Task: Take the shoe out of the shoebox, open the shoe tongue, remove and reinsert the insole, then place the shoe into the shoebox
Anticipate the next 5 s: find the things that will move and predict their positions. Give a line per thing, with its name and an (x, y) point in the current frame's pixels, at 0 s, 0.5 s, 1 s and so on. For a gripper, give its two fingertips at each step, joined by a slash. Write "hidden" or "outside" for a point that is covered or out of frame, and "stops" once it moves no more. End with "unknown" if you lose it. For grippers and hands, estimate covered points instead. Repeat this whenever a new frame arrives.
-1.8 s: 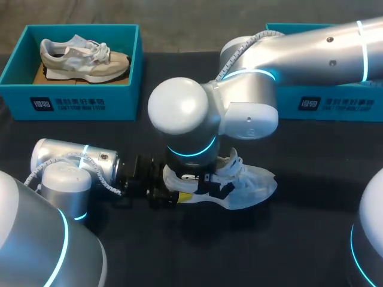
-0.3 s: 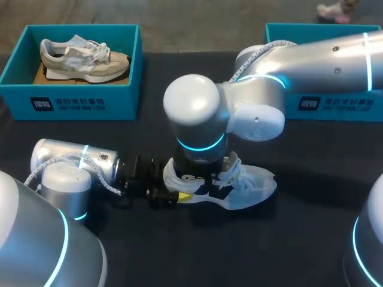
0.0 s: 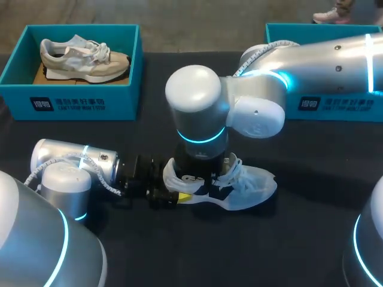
robot's right gripper: (215, 184)/(216, 178) (213, 190)/(213, 187) (213, 190)/(213, 189) (211, 183)/(211, 183) (216, 176)/(216, 176) (219, 170)/(219, 170) (218, 172)/(218, 171) (214, 173)/(216, 163) (207, 161)/(208, 152) (202, 150)/(202, 149) (199, 146)/(199, 146)

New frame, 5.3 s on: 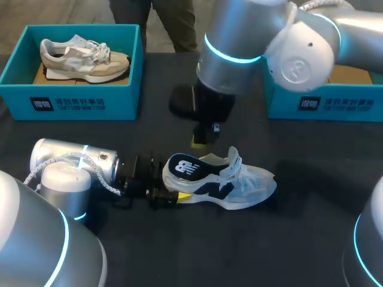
black insole: (216, 178) (216, 178) (216, 178) (216, 178) (216, 178) (216, 178) (216, 178) (213, 174) (209, 163) (203, 141) (196, 115)
robot's right gripper: (196, 146)/(196, 146) (194, 148)/(190, 133) (195, 151)/(192, 142) (193, 154)/(191, 148) (190, 160)/(187, 154) (190, 167)/(187, 161) (192, 171)/(189, 167) (188, 163)/(187, 162) (188, 147)/(187, 146) (189, 122)/(189, 122) (184, 100)/(183, 99)

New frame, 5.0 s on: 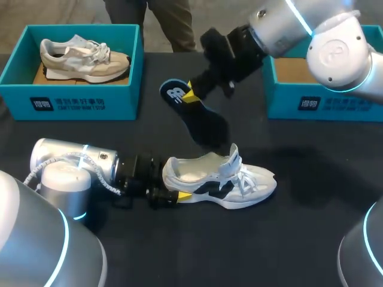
black insole: (196, 115) (198, 100) (203, 99) (202, 97) (208, 85) (214, 79) (220, 77) (228, 73) (237, 69) (249, 77) (247, 68)
robot's right gripper: (184, 100)/(183, 99) (182, 82)/(182, 81) (187, 83)/(187, 82) (188, 73)/(188, 73) (197, 62)/(197, 61) (212, 44)/(212, 44) (215, 47)/(215, 46) (230, 18)/(230, 18) (239, 17)/(239, 17) (252, 16)/(252, 16) outside

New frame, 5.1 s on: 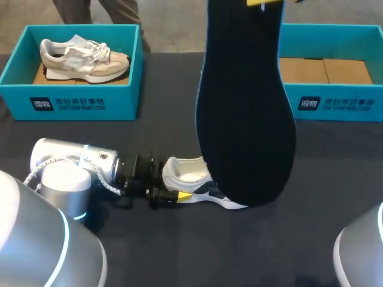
black insole: (245, 65) (242, 67) (238, 70) stops
robot's left gripper: (192, 171)/(191, 194) (192, 171)/(191, 194) (192, 168)/(191, 192) (181, 165)/(177, 191) (165, 143)/(159, 170) (157, 130)/(148, 155) (163, 123)/(151, 147) (177, 126)/(164, 150) (196, 136)/(185, 158) (199, 146)/(191, 169) (202, 150)/(196, 173)
robot's right gripper: outside outside (237, 2)/(237, 3) stops

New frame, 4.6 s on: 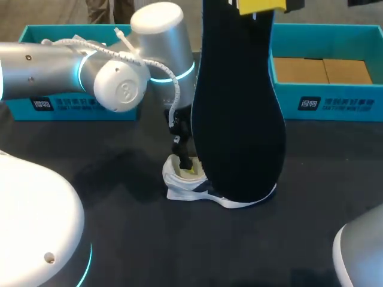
white sneaker with black logo: (219, 179) (219, 179) (219, 179) (219, 177) (201, 174) (184, 176) (170, 180) (175, 186) (186, 193) (189, 197) (190, 197)
robot's left gripper: (199, 147)/(191, 170) (204, 151)/(198, 175) (203, 160)/(200, 172) (202, 165)/(202, 167) (193, 155)/(192, 157) (177, 148)/(176, 148) (175, 155)/(173, 155) (190, 165)/(188, 165) (199, 174)/(197, 173) (202, 180)/(200, 180) (219, 169)/(195, 169)

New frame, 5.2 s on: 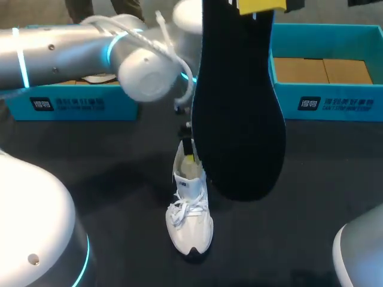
black insole: (238, 69) (238, 69) (238, 69) (238, 69) (238, 69) (238, 69) (238, 69) (238, 69) (229, 52) (224, 35) (226, 39)
robot's left gripper: (227, 153)/(195, 158) (216, 115)/(183, 128) (198, 95)/(171, 118) (196, 93)/(173, 119) (192, 97)/(175, 119) (182, 83)/(177, 105) (184, 75)/(183, 99) (184, 71)/(182, 96) stops
robot's right gripper: (236, 3)/(237, 3) (236, 3)/(237, 3) (236, 3)/(237, 3) (236, 3)/(237, 3) (236, 3)/(237, 3) (236, 3)/(237, 3) (236, 3)/(237, 3) (236, 3)/(237, 3) outside outside outside

